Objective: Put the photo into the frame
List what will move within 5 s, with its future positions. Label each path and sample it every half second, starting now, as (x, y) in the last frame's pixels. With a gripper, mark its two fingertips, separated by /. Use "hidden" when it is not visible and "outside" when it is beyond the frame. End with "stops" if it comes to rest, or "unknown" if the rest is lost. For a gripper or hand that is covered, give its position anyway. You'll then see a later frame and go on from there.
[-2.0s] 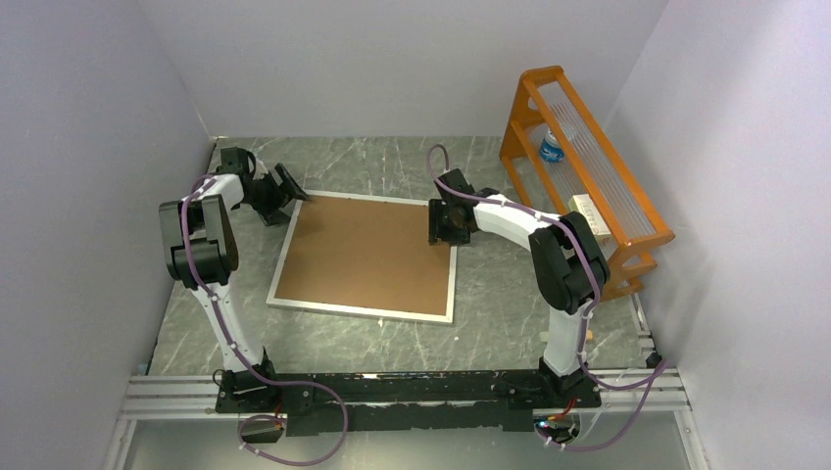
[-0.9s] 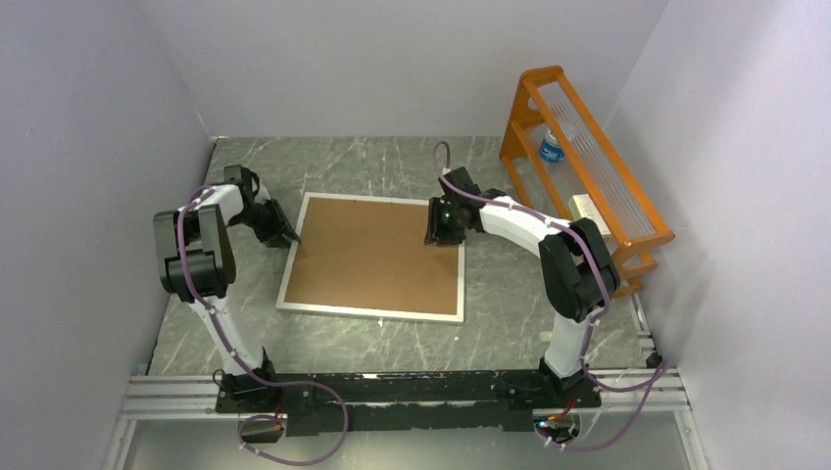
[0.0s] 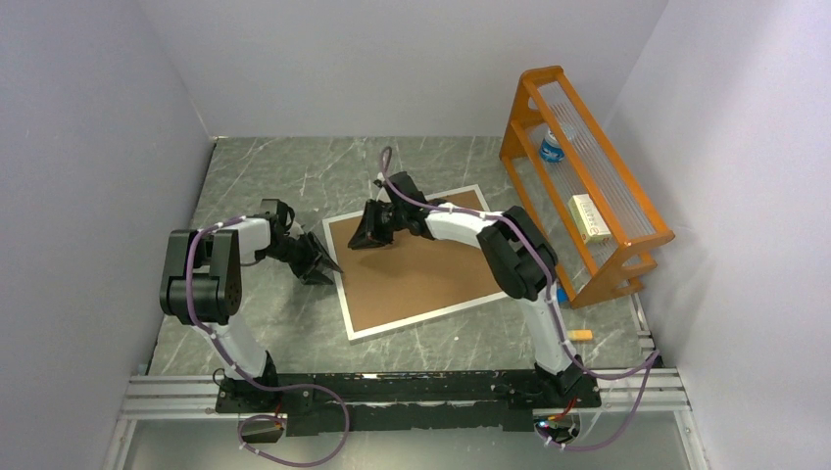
robot's left gripper: (332, 282)/(341, 271) (344, 283)/(344, 283) (344, 283)/(344, 283) (344, 283)/(344, 283) (344, 283)/(344, 283) (344, 283)/(351, 272) (345, 281)/(348, 277) (345, 280)/(348, 277) (345, 281)/(347, 277) (341, 281)/(353, 263) (342, 279)/(354, 260)
robot's right gripper: (350, 245)/(352, 246) (333, 251)/(334, 252) (336, 251)/(336, 251) (341, 249)/(342, 250) (348, 243)/(352, 245) (367, 272)/(371, 272) (349, 294)/(351, 294) (356, 292)/(358, 292) (369, 278)/(374, 279) (442, 227)/(473, 231) (484, 232)/(518, 236)

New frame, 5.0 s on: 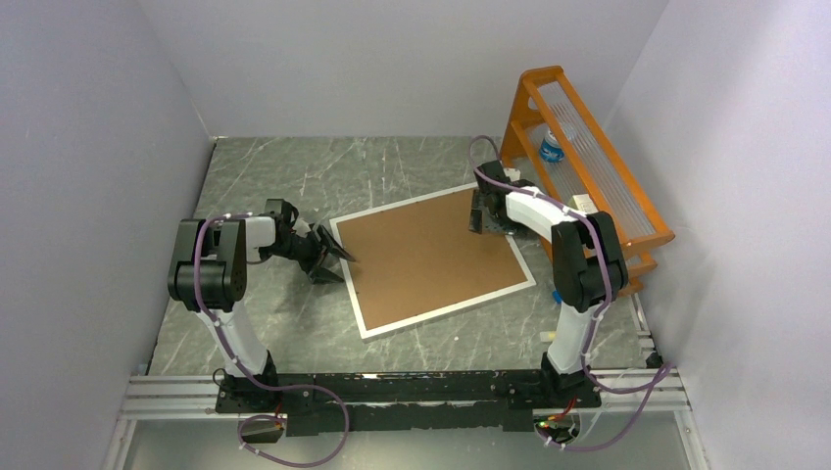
white picture frame with brown backing: (427, 254) (425, 254) (413, 250) (393, 248) stops
robot's left gripper: (342, 279)/(354, 260) (342, 275)/(354, 256) (336, 241)/(347, 224) (331, 197)/(339, 183) (274, 202)/(288, 184) (296, 261)/(306, 245) (304, 259)/(307, 253) stops
robot's right gripper: (483, 231)/(517, 235) (481, 231)/(513, 239) (472, 251)/(504, 260) (422, 296)/(453, 304) (399, 259)/(420, 262) (326, 261)/(329, 261) (317, 265)/(318, 266) (326, 258)/(327, 258) (326, 258)/(327, 258) (317, 257)/(318, 257) (321, 263)/(321, 263)

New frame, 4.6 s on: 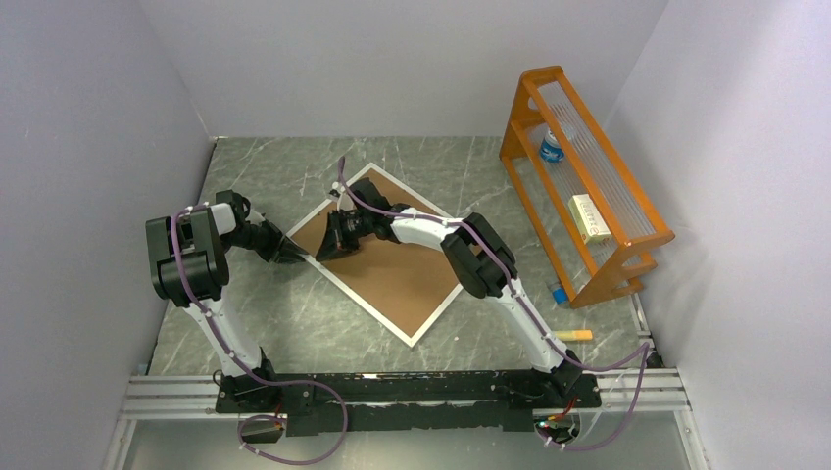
robot's left gripper: (305, 258)/(307, 254) (305, 258)/(307, 254) (305, 258)/(307, 254) (305, 258)/(307, 254) (308, 249)/(310, 244) (308, 242)/(317, 225) (328, 256)/(338, 243) (335, 260)/(338, 256) stops
robot's right gripper: (317, 259)/(318, 259) (321, 262)/(321, 262) (323, 263)/(323, 263) (333, 253)/(335, 253) (353, 252)/(360, 253) (343, 279)/(344, 279) (349, 272)/(350, 272) (349, 268)/(350, 268) (353, 264)/(353, 265) (365, 254)/(366, 254) (358, 259)/(360, 260)

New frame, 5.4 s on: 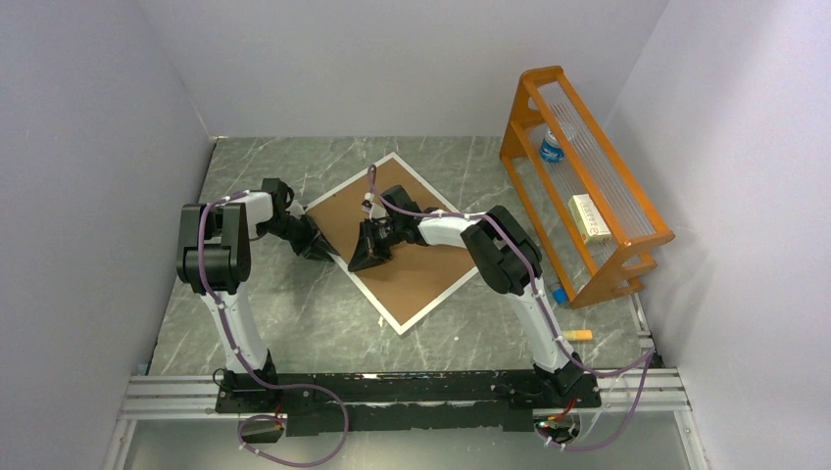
robot's left gripper: (335, 259)/(338, 256) (335, 259)/(338, 256) (336, 259)/(339, 256) (336, 260)/(341, 254) (344, 274)/(349, 269) (348, 272)/(348, 272) (348, 273)/(348, 273) (347, 273)/(347, 273) (338, 276)/(355, 257) (336, 272)/(354, 248) (334, 242)/(348, 222)
robot's right gripper: (349, 268)/(350, 269) (350, 268)/(351, 268) (356, 265)/(356, 265) (367, 266)/(370, 267) (372, 298)/(374, 298) (378, 299)/(380, 300) (380, 298)/(381, 298) (388, 286)/(389, 286) (421, 209)/(453, 210) (441, 210)/(472, 213) (441, 230)/(470, 235)

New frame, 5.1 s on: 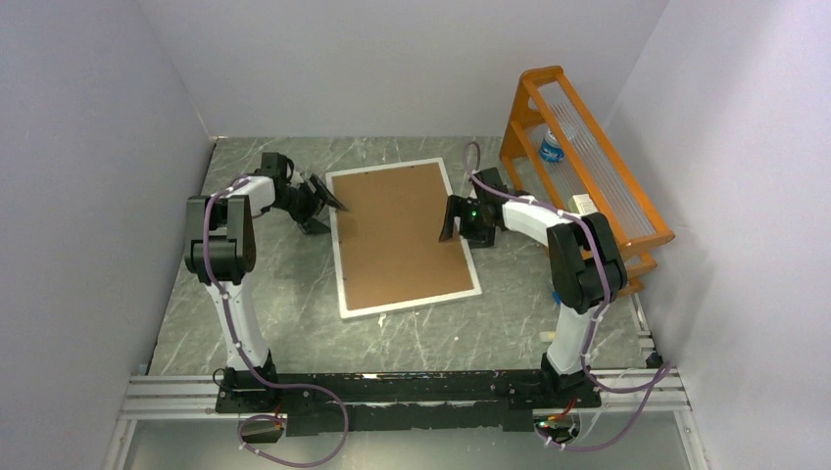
white picture frame with brown backing: (397, 235) (369, 248) stops
robot's left gripper: (333, 230)/(347, 210) (337, 199)/(350, 184) (299, 201)/(315, 184) (285, 264)/(296, 253) (283, 281)/(284, 280) (284, 281)/(284, 281) (284, 281)/(284, 281) (284, 281)/(285, 281) (291, 292)/(300, 283) stops
robot's right gripper: (438, 240)/(465, 246) (372, 299)/(398, 305) (364, 271)/(390, 274) (310, 276)/(315, 276) (293, 281)/(296, 281) (291, 281)/(294, 281) (298, 282)/(300, 283) (314, 272)/(316, 272) (316, 292)/(320, 291) (324, 318)/(328, 317) (325, 316)/(327, 316)

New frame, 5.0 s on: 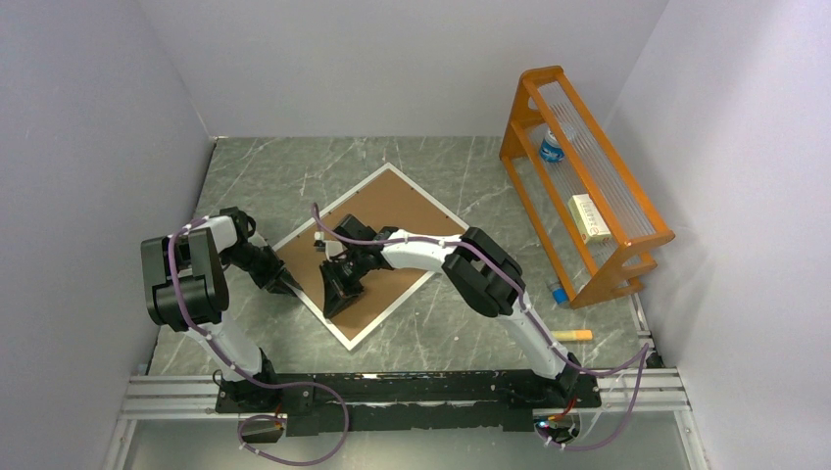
white picture frame with brown backing: (369, 249) (369, 249) (369, 249) (369, 249) (369, 249) (369, 249) (369, 249) (371, 249) (379, 247) (385, 246) (388, 248)
robot's left gripper: (298, 292)/(301, 289) (298, 292)/(301, 289) (298, 292)/(301, 289) (297, 292)/(301, 289) (297, 292)/(301, 289) (291, 295)/(308, 276) (289, 294)/(307, 270) (294, 288)/(310, 264) (298, 235)/(309, 213) (332, 196)/(341, 179) (292, 206)/(307, 185)
robot's right gripper: (325, 316)/(326, 316) (321, 316)/(322, 316) (324, 318)/(325, 318) (326, 316)/(327, 316) (334, 303)/(335, 303) (385, 230)/(401, 231) (426, 196)/(457, 198) (426, 212)/(455, 213) (441, 252)/(469, 258) (416, 307)/(446, 314) (400, 258)/(427, 262)

